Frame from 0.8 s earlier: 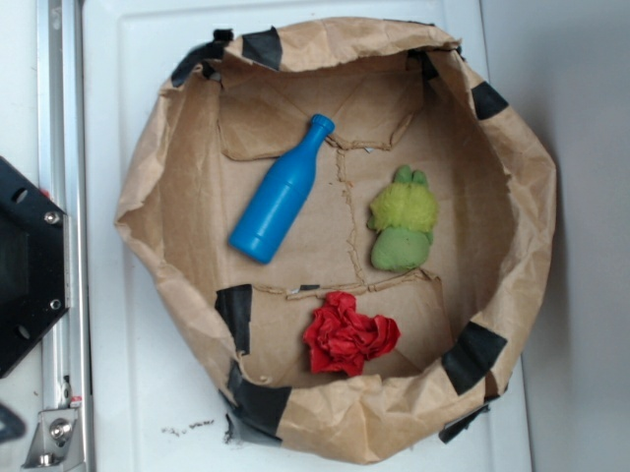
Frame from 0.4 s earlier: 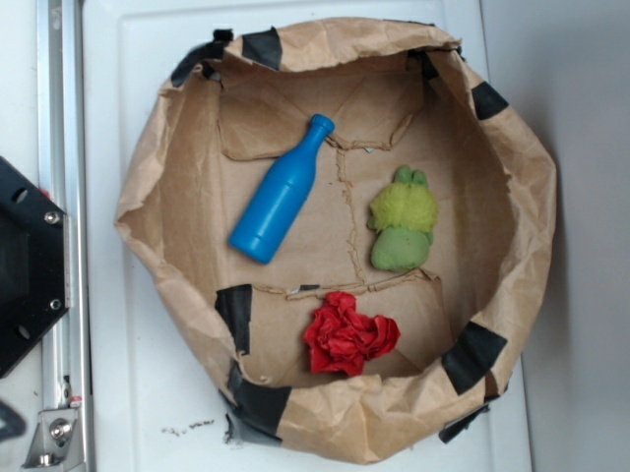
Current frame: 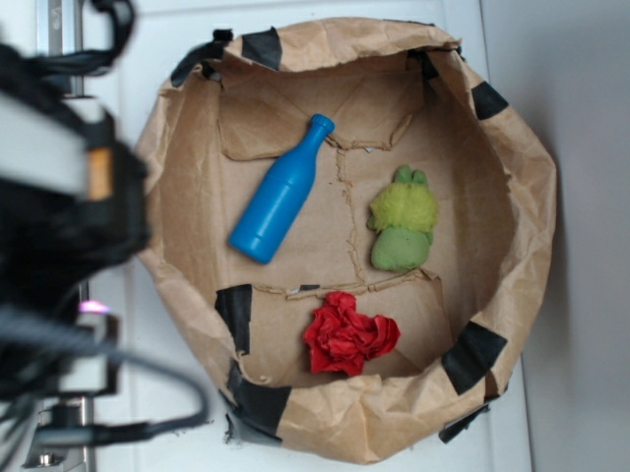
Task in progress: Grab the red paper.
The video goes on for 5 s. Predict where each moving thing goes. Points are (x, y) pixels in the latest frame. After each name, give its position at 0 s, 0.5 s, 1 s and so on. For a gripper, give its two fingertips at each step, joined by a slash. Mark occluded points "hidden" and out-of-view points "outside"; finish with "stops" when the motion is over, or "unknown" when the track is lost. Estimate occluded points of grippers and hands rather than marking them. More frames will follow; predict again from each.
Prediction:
crumpled red paper: (348, 334) (348, 334) (348, 334) (348, 334) (348, 334) (348, 334) (348, 334) (353, 343) (358, 351) (334, 315) (291, 251)
robot's right gripper: (111, 206)/(99, 360) (255, 220)/(209, 350) (335, 254)/(248, 354) (338, 253)/(250, 353) (377, 225)/(304, 302) (384, 269)/(310, 332) (399, 306)/(337, 379) (379, 357)/(316, 420) (390, 376)/(335, 427) (348, 358)/(292, 402) (290, 211)/(253, 289)

